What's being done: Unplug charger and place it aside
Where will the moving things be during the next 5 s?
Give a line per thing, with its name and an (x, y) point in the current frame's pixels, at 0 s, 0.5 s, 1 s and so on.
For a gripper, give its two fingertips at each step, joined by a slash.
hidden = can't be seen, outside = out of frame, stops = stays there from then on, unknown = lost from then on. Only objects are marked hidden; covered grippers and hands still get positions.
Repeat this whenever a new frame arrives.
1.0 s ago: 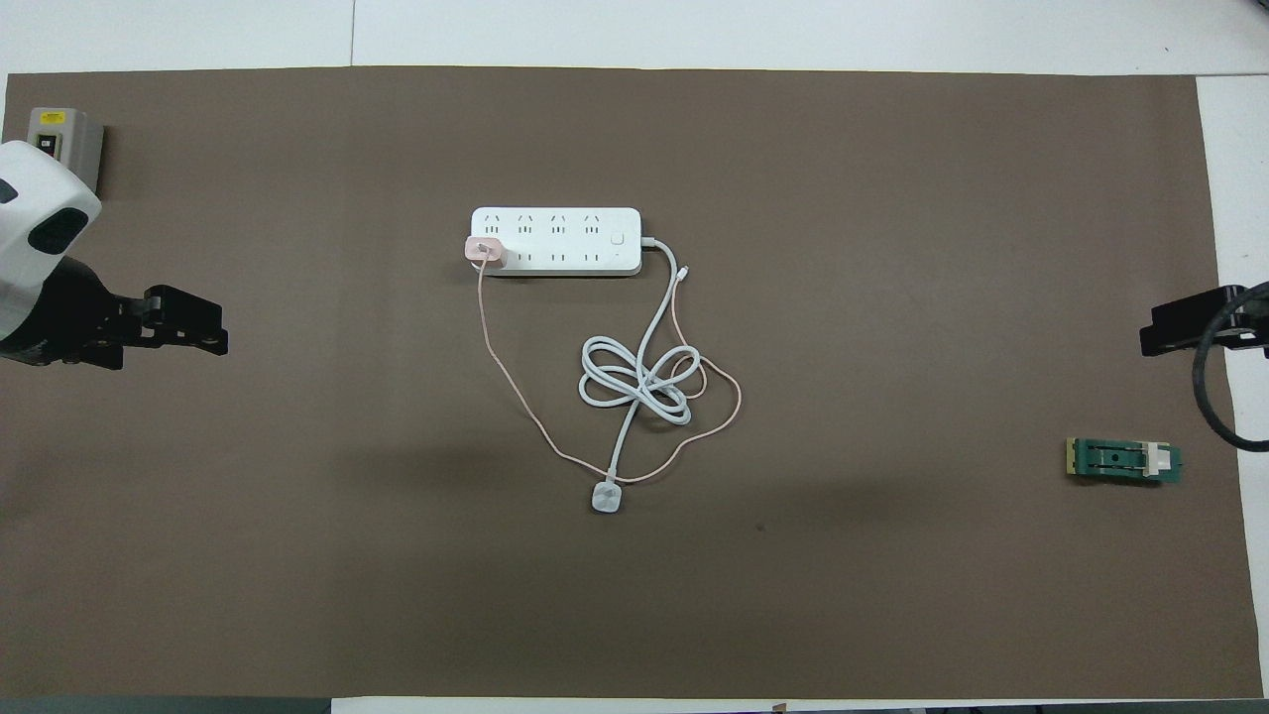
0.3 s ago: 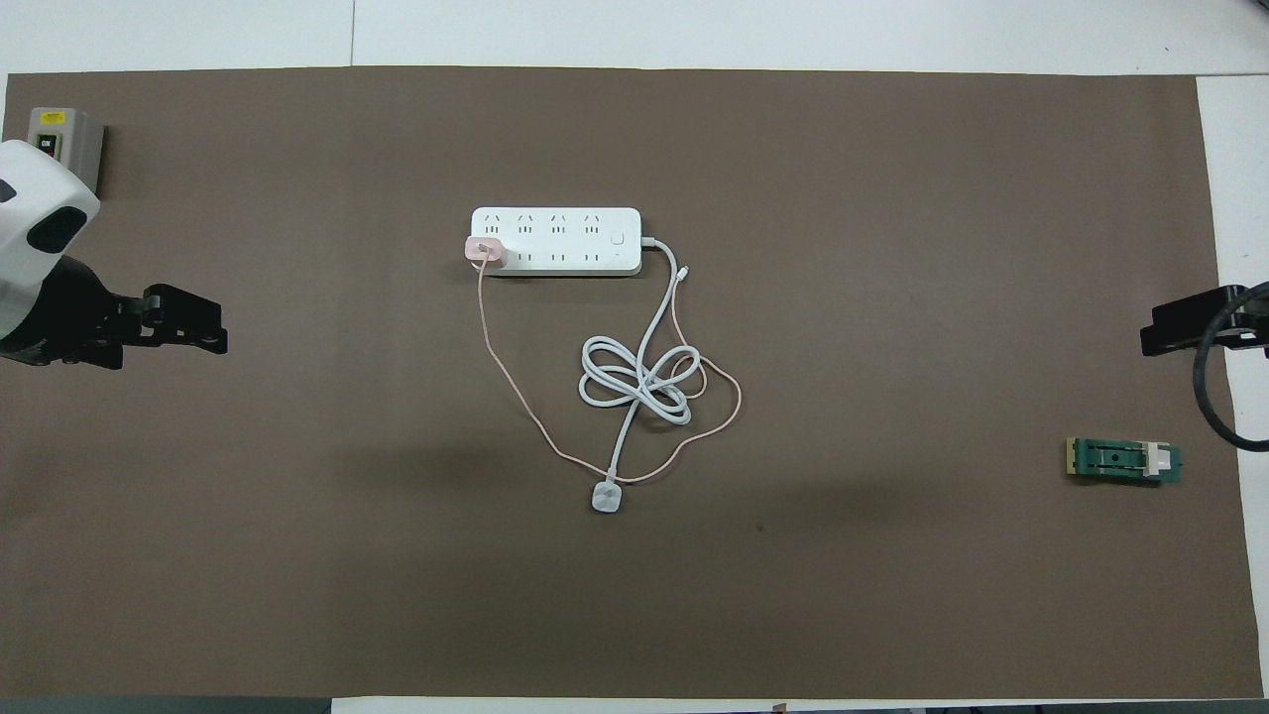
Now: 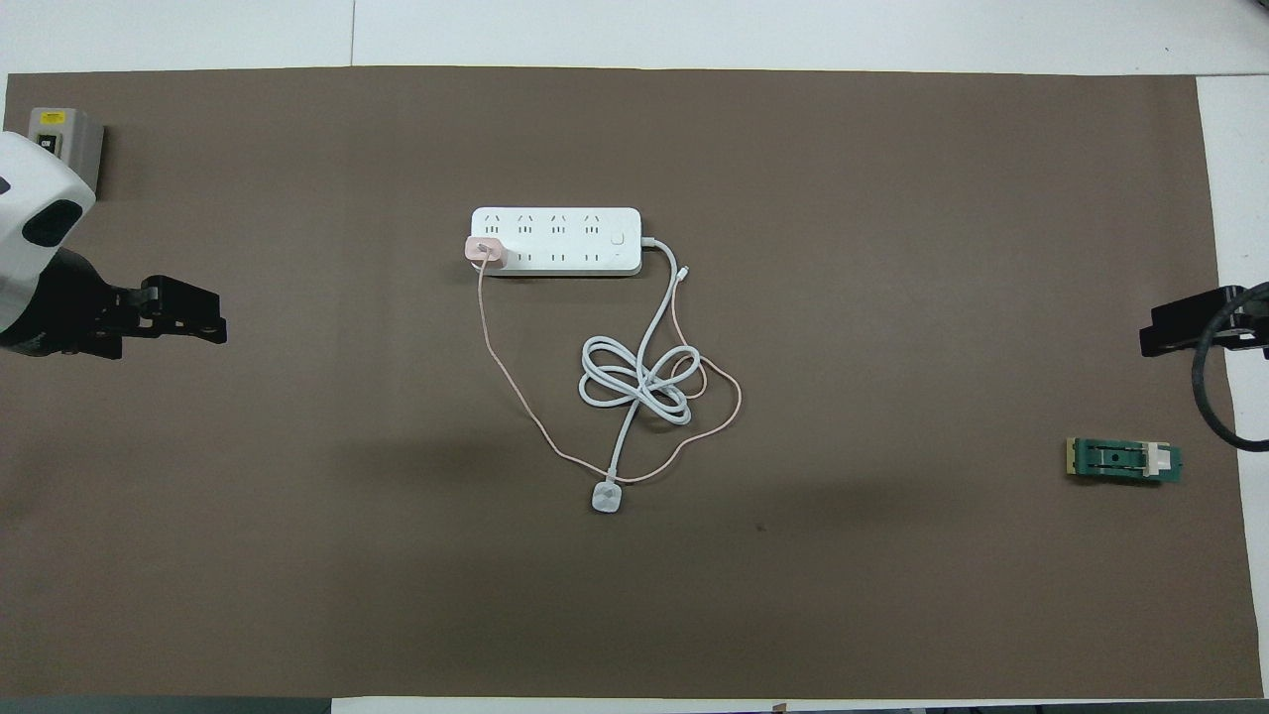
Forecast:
robot's left gripper: (215, 329)/(116, 345) (242, 291)/(152, 330) (287, 226)/(236, 301) (355, 211)/(341, 293) (412, 208)/(412, 284) (447, 188)/(451, 258) (471, 209)/(473, 277) (489, 229)/(490, 288) (489, 236)/(489, 278) (489, 243)/(489, 264) (488, 243)/(489, 264)
robot's right gripper: (1264, 344)/(1149, 342) (1127, 364)/(1031, 325) (921, 356)/(856, 287) (732, 335)/(704, 253) (648, 303)/(642, 227) (623, 282)/(619, 211) (598, 278)/(590, 212) stops

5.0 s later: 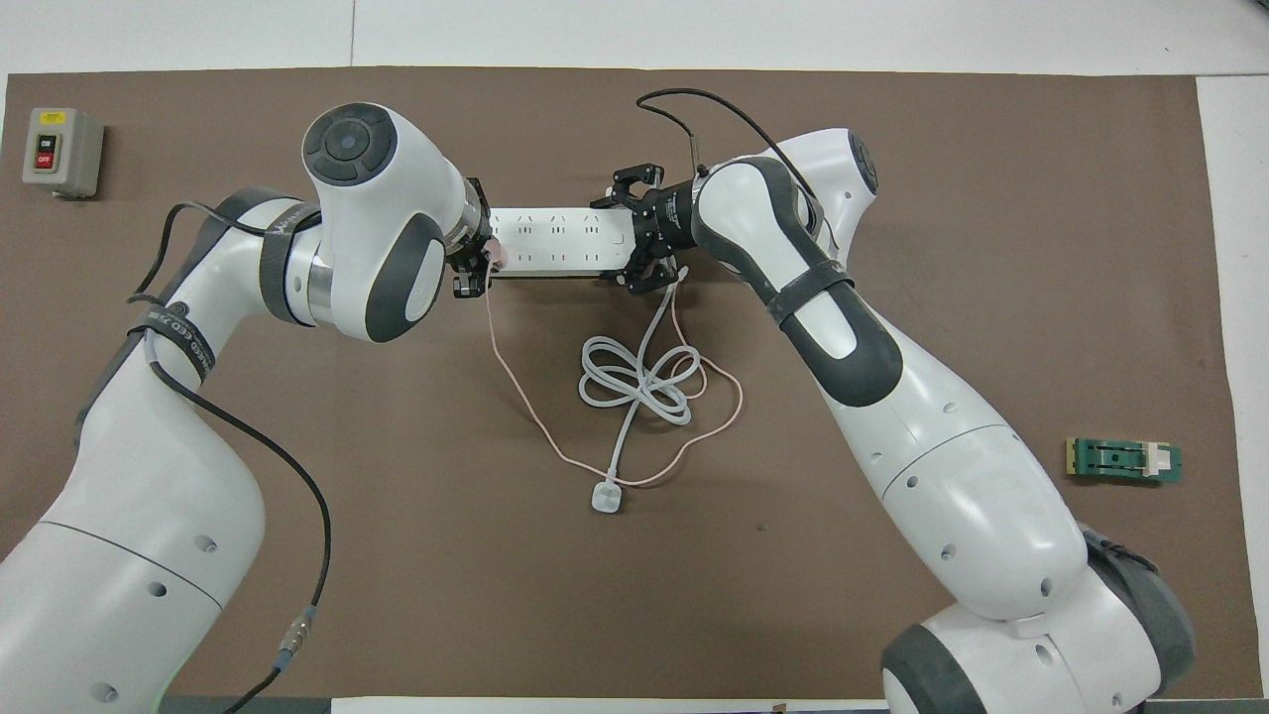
pink charger with cable: (486, 250) (464, 243) (333, 227) (186, 261) (170, 332) (236, 407) stops
robot's left gripper: (488, 243)/(489, 264) (472, 237)/(472, 258) (337, 216)/(335, 241) (195, 258)/(179, 281) (190, 334)/(167, 343) (222, 328)/(142, 341) (174, 323)/(80, 335) (171, 355)/(67, 362) (201, 343)/(98, 346) stops
robot's right gripper: (603, 274)/(594, 211) (603, 274)/(594, 211) (603, 274)/(594, 211) (604, 274)/(593, 208) (628, 253)/(616, 183) (710, 238)/(683, 161) (896, 234)/(828, 183) (1090, 206)/(995, 208) (1258, 250)/(1148, 266) (1261, 318)/(1147, 333) (1233, 329)/(1121, 338)

